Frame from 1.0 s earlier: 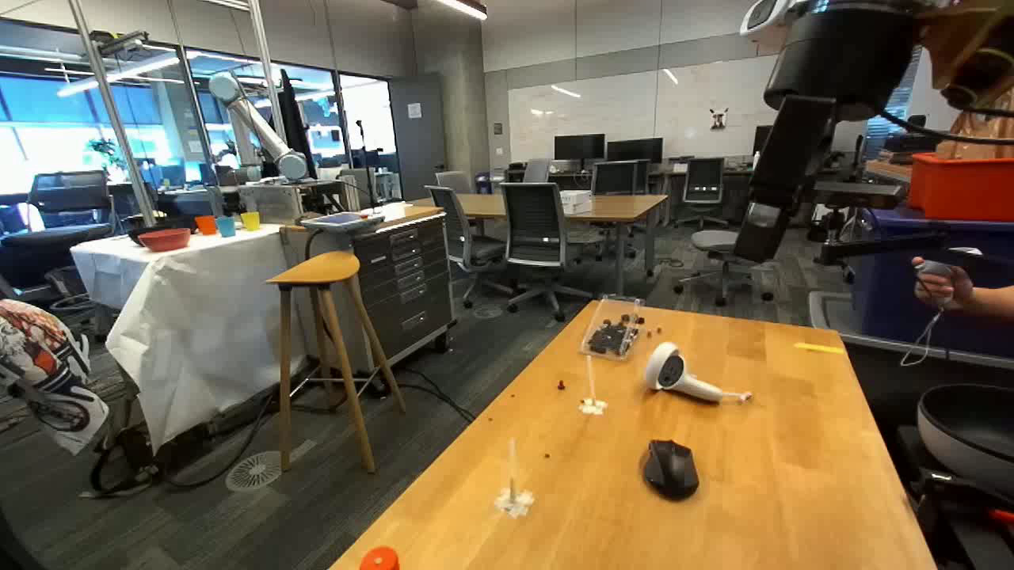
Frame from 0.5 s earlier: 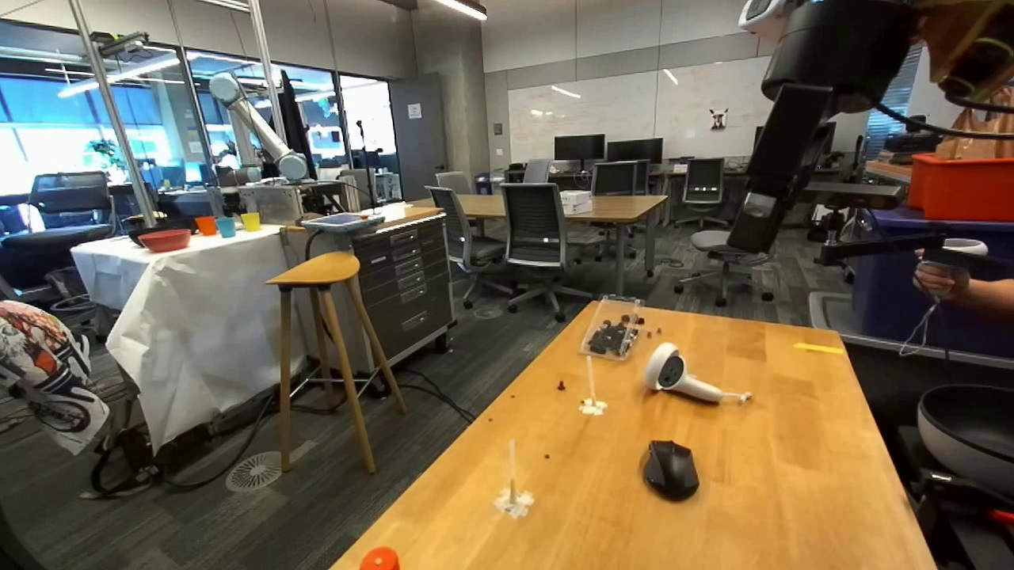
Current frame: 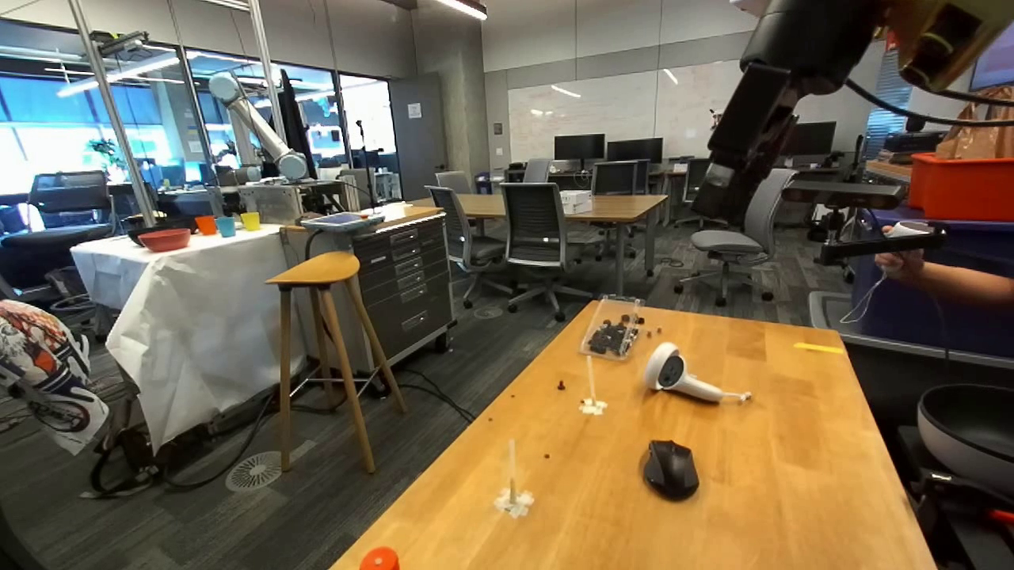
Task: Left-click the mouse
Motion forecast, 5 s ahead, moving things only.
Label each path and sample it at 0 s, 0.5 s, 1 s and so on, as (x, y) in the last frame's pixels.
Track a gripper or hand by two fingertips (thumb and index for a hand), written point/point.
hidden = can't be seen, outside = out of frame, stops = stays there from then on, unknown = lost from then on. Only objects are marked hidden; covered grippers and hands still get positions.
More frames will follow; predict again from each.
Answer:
human hand: (887, 238)/(876, 249) (860, 255)/(848, 260) (843, 273)/(829, 270) (835, 296)/(821, 288) (834, 316)/(818, 311) (833, 337)/(819, 333) (833, 352)/(819, 348) outside outside outside outside
gripper: (723, 218)/(704, 217) (671, 206)/(649, 205) (643, 250)/(638, 251) (628, 292)/(627, 292) (627, 329)/(627, 329) (633, 357)/(633, 357) (643, 391)/(642, 391) (640, 417)/(640, 417) (638, 430)/(638, 430) stops

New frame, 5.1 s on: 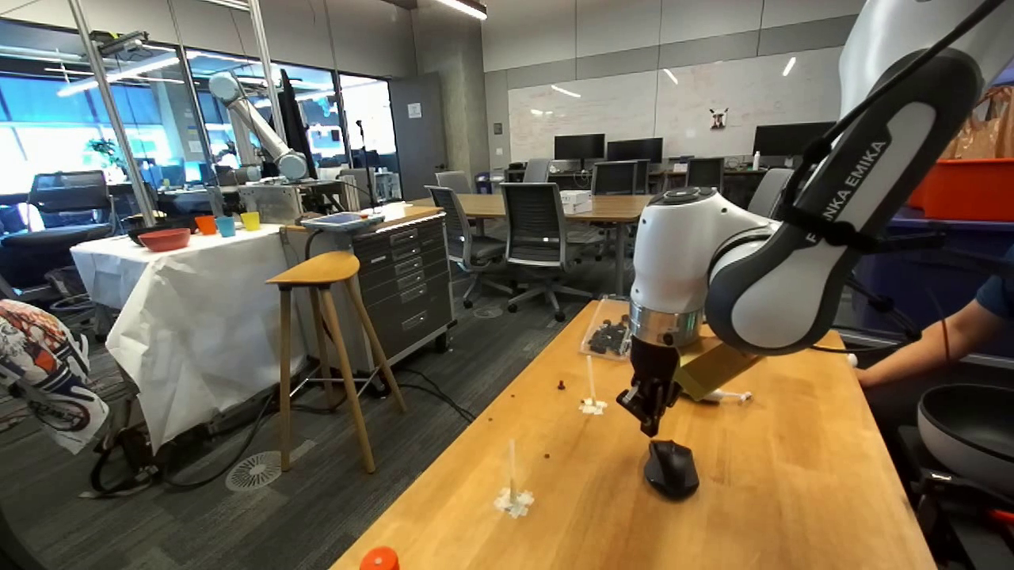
human hand: outside outside (832, 347)/(819, 344) (847, 298)/(833, 298) (863, 261)/(849, 265) (884, 236)/(866, 242) (882, 230)/(861, 235) (865, 233)/(848, 238) stops
gripper: (649, 432)/(648, 433) (668, 436)/(667, 437) (677, 435)/(676, 436) (631, 381)/(631, 381) (611, 324)/(609, 325) (673, 273)/(670, 272) (777, 227)/(778, 227) (734, 186)/(734, 187) (672, 187)/(670, 188) (669, 198)/(650, 195) (674, 192)/(644, 184)

